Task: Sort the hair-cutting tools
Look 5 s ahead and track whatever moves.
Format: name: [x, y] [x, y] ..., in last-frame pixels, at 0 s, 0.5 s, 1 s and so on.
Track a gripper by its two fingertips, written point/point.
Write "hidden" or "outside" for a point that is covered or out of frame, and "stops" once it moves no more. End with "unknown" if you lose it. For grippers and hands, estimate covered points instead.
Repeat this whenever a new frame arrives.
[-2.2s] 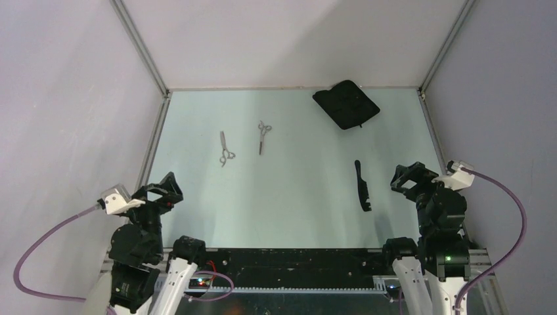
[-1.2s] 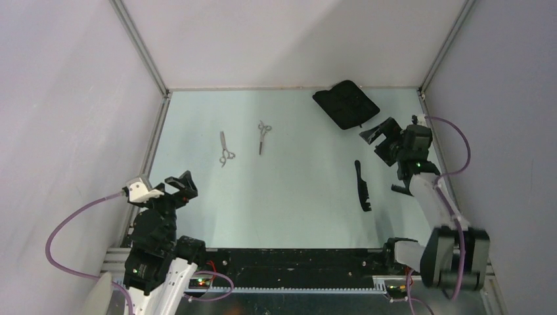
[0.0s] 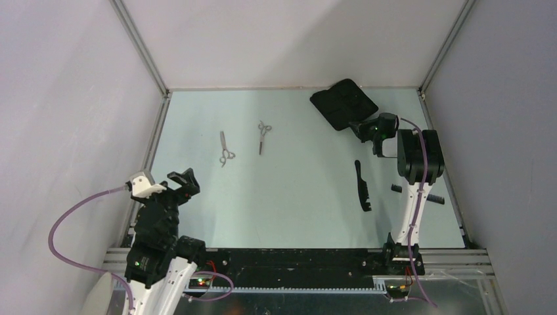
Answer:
black zippered tool case: [344, 104] [325, 126] [301, 165] [292, 186] stops
robot's left gripper: [166, 180]/[189, 168] [167, 180]/[190, 169] [171, 179]/[194, 170] [176, 179]/[200, 170] [182, 181]/[206, 173] [178, 182]/[202, 171] [191, 173]/[215, 166] [200, 175]/[224, 171] [191, 175]/[216, 172] stops
robot's right gripper: [351, 124]/[351, 124] [337, 139]/[337, 139] [323, 175]/[323, 175] [314, 197]/[317, 199] [329, 186]/[342, 194] [329, 184]/[348, 186] [341, 182]/[361, 185] [352, 164]/[368, 167] [353, 174]/[365, 174] [353, 176]/[362, 176] [354, 174]/[355, 174]

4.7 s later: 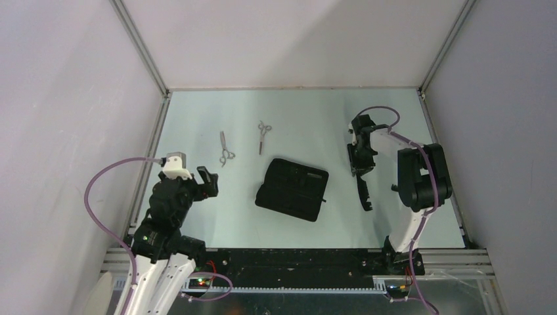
robot's right gripper: [354, 175]/[360, 174] [354, 173]/[354, 173] [352, 176]/[369, 176] [355, 189]/[372, 189] [348, 193]/[363, 193] [348, 194]/[354, 194] [347, 195]/[358, 197] [342, 194]/[359, 200] [336, 203]/[353, 209] [341, 201]/[358, 209] [341, 200]/[358, 206]

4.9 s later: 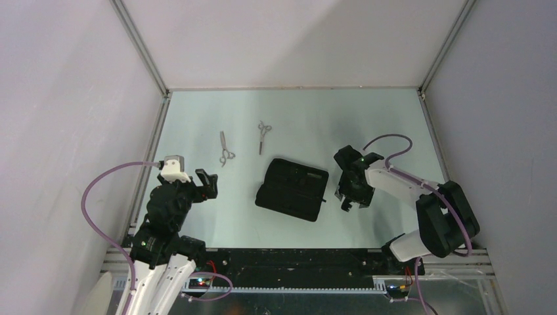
black zippered tool case: [292, 190] [292, 190] [292, 190] [292, 190] [292, 190] [292, 190] [292, 190] [292, 190] [292, 189] [292, 185] [301, 175]
robot's left gripper: [192, 177]/[215, 174] [191, 177]/[215, 174] [191, 177]/[215, 174] [191, 177]/[215, 174] [191, 177]/[215, 174] [196, 176]/[219, 175] [216, 175]/[234, 176] [227, 176]/[247, 176] [221, 177]/[242, 174] stops
robot's right gripper: [343, 200]/[359, 206] [340, 205]/[351, 209] [341, 206]/[350, 211] [341, 207]/[350, 211] [342, 208]/[349, 211] [340, 208]/[346, 210] [339, 201]/[340, 201] [331, 194]/[345, 197] [316, 190]/[323, 191] [313, 165]/[313, 165] [323, 156]/[323, 156]

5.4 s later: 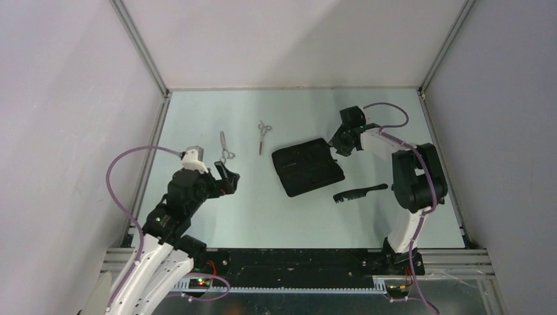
black comb with handle: [359, 193] [359, 193] [359, 193] [356, 195] [349, 200] [346, 202] [346, 202] [347, 202] [345, 202] stops
robot's left gripper: [215, 178]/[238, 175] [207, 178]/[231, 175] [201, 178]/[225, 174] stops
robot's right gripper: [331, 146]/[337, 151] [359, 160]/[374, 169] [362, 185]/[376, 192] [358, 188]/[371, 195] [347, 194]/[352, 195] [344, 195]/[357, 199] [342, 198]/[354, 204] [344, 199]/[353, 203] [345, 199]/[351, 202] [346, 193]/[350, 195] [333, 204]/[348, 207]

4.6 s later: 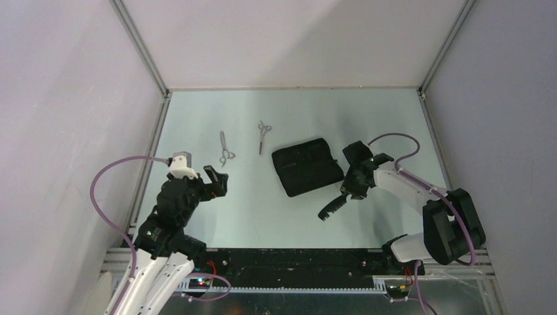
robot's right gripper: [344, 194]/[351, 197] [331, 205]/[348, 208] [332, 198]/[349, 206] [331, 195]/[342, 202] [337, 195]/[338, 196] [350, 185]/[356, 189] [361, 181]/[370, 187] [357, 184]/[367, 190] [355, 183]/[362, 187] [352, 186]/[356, 187] [348, 182]/[355, 186]

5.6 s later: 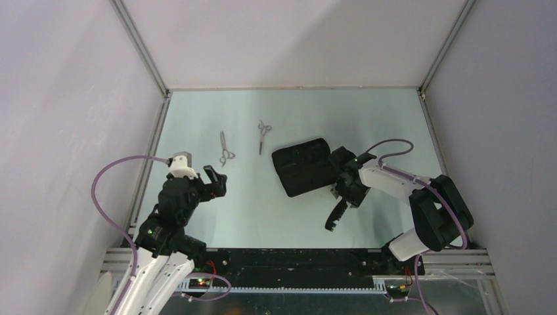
black comb with handle: [341, 207] [342, 207] [338, 207] [327, 200] [326, 199] [326, 199] [326, 199] [326, 199] [326, 200] [328, 202] [329, 204]
robot's left gripper: [201, 180]/[224, 175] [201, 180]/[224, 175] [201, 180]/[224, 175] [201, 180]/[224, 175] [217, 180]/[240, 180] [276, 180]/[296, 194] [298, 196]/[314, 210] [305, 201]/[319, 215] [304, 206]/[314, 216] [306, 208]/[313, 215] [308, 213]/[308, 214]
robot's right gripper: [339, 198]/[351, 205] [340, 203]/[348, 208] [340, 203]/[346, 208] [336, 201]/[336, 201] [338, 189]/[348, 196] [359, 171]/[378, 179] [384, 163]/[408, 171] [400, 165]/[425, 175] [401, 166]/[426, 176] [401, 166]/[427, 177] [396, 167]/[421, 175]

